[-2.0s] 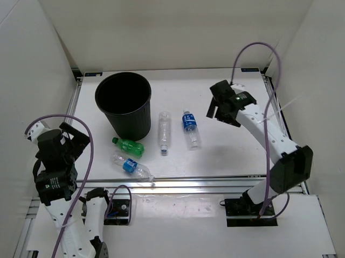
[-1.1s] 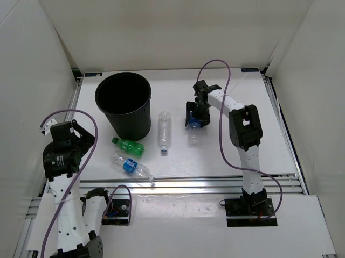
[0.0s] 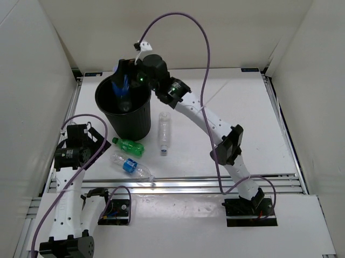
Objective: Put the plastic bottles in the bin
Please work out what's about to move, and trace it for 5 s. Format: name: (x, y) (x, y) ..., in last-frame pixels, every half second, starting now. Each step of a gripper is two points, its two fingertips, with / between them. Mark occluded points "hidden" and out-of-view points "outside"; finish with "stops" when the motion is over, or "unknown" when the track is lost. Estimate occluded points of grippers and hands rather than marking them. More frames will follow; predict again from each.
clear bottle with blue label: (121, 89) (125, 107) (127, 116) stops
clear unlabelled bottle: (164, 133) (164, 133) (164, 133) (167, 134) (178, 139) (172, 99) (137, 97) (134, 113) hidden hidden hidden
clear bottle with blue label: (132, 167) (132, 167) (132, 167) (132, 167) (132, 167) (132, 167) (132, 167) (132, 167) (133, 171) (123, 141) (110, 102)
robot's left gripper: (94, 160)/(108, 146) (103, 164)/(114, 149) (103, 164)/(113, 148) (98, 175)/(109, 158) (101, 178)/(111, 161) (108, 175)/(117, 158) (107, 166)/(120, 152) (114, 167)/(124, 153) (119, 169)/(125, 161) (88, 125)/(97, 114) (70, 63)/(84, 54)
robot's right gripper: (113, 75)/(131, 72) (190, 68)/(203, 77) (176, 116)/(187, 125) (162, 116)/(173, 124) (172, 124)/(180, 129) (171, 60)/(180, 65) (125, 81)/(143, 79) (158, 59)/(181, 53) (172, 71)/(194, 67) (171, 73)/(192, 70) (169, 74)/(190, 71)

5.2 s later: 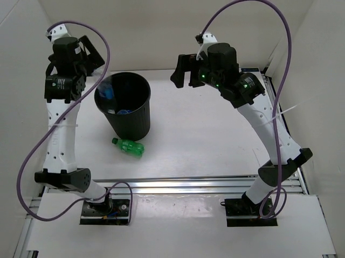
clear bottle with blue label: (106, 90) (126, 99) (121, 99) stops
green plastic bottle: (129, 147) (129, 147) (129, 147) (129, 147) (129, 148) (131, 153) (121, 137) (110, 101) (107, 70) hidden hidden
robot's left gripper: (75, 67)/(95, 56) (99, 130)/(108, 116) (118, 156)/(122, 141) (119, 155)/(124, 140) (123, 154)/(127, 140) (125, 153)/(128, 142) (117, 145)/(122, 137) (94, 82)/(104, 72) (80, 122)/(97, 111) (65, 146)/(80, 131) (64, 133)/(78, 116)
robot's right gripper: (172, 77)/(192, 74) (184, 78)/(205, 75) (188, 85)/(209, 82) (191, 85)/(212, 82) (192, 84)/(214, 81) (194, 87)/(216, 83) (190, 84)/(212, 81) (184, 86)/(206, 81) (196, 87)/(219, 86) (200, 93)/(224, 92) (199, 93)/(222, 93)

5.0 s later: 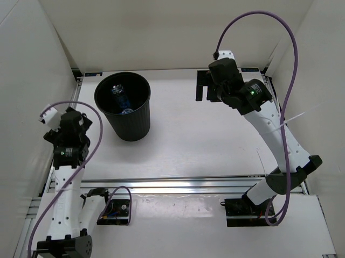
clear bottle with blue label: (127, 116) (127, 116) (127, 116) (127, 116) (128, 117) (135, 118) (144, 118) stops
clear bottle with blue label: (122, 99) (122, 99) (122, 99) (122, 99) (123, 99) (131, 100) (142, 99) stops
green plastic bottle: hidden hidden hidden hidden hidden hidden (114, 95) (114, 95) (114, 96) (112, 96) (105, 87)
black bin: (124, 106) (124, 106) (124, 106) (124, 106) (126, 106) (134, 107) (144, 107) stops
robot's left gripper: (64, 136)/(79, 119) (62, 100)/(73, 81) (67, 107)/(79, 89) (74, 107)/(81, 91) (97, 99)/(106, 86) (124, 102)/(133, 91) (125, 99)/(136, 89) (99, 65)/(115, 60) (105, 84)/(119, 81) (111, 95)/(120, 93) (92, 82)/(103, 77)
robot's right gripper: (199, 93)/(222, 92) (201, 83)/(220, 88) (176, 77)/(185, 88) (173, 78)/(179, 91) (172, 84)/(177, 98) (173, 87)/(179, 101) (176, 91)/(183, 104) (178, 99)/(186, 112) (187, 94)/(193, 108) (191, 98)/(197, 112) (193, 98)/(199, 112)

